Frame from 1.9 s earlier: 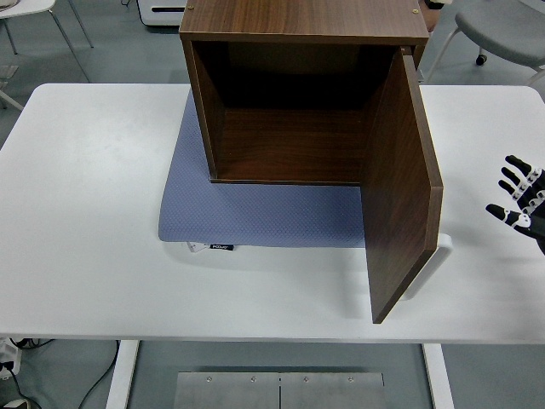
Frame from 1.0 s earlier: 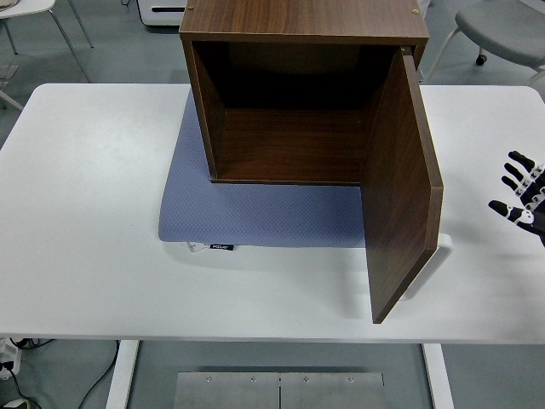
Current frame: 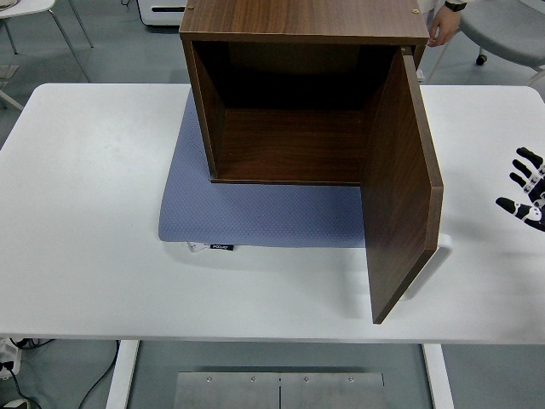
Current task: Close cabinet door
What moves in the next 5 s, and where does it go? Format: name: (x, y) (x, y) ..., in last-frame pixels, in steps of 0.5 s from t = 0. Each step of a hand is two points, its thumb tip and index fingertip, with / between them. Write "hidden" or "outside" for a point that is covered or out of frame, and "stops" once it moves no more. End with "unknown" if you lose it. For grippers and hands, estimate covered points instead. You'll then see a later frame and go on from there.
brown wooden cabinet door with white handle: (400, 182) (400, 182) (400, 182) (400, 182) (400, 182) (400, 182) (400, 182) (395, 182) (372, 179) (352, 172) (333, 163)
black and white robot hand: (497, 201)/(518, 150) (506, 202)/(526, 151) (520, 211)/(536, 158) (519, 239)/(522, 177) (481, 265)/(470, 186) (461, 272)/(448, 189) (434, 275)/(430, 195) (411, 279)/(404, 191) (391, 282)/(377, 189) (368, 271)/(354, 175) (339, 264)/(329, 169)

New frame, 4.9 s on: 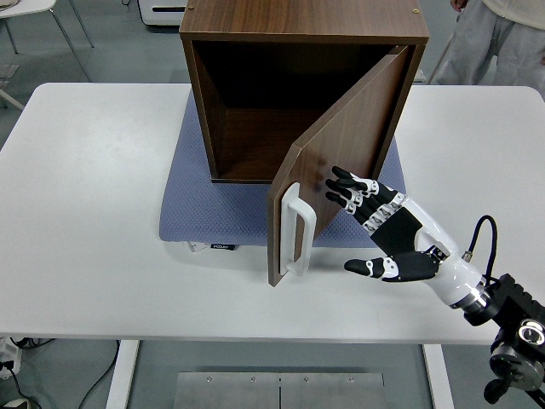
brown wooden cabinet door with white handle: (336, 164) (324, 157) (316, 150) (310, 140) (306, 135) (305, 131) (304, 125) (304, 118) (303, 114) stops
black and white robot hand: (345, 266)/(333, 169) (316, 259)/(314, 168) (301, 245)/(308, 161) (280, 235)/(290, 153) (254, 237)/(261, 154) (250, 227)/(255, 144) (246, 213)/(253, 131) (248, 194)/(259, 119) (253, 172)/(267, 106) (255, 155)/(272, 95) (252, 159)/(268, 99)

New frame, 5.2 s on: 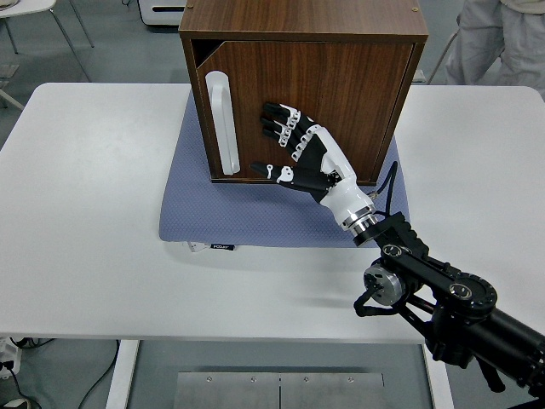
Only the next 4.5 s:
black and white robot hand: (250, 165)/(264, 105) (269, 180)/(282, 106) (249, 230)/(251, 138) (273, 271)/(263, 179) (341, 267)/(331, 182) (381, 231)/(380, 150) (428, 190)/(440, 122) (440, 158)/(464, 107) (446, 144)/(475, 97) (450, 147)/(479, 104)

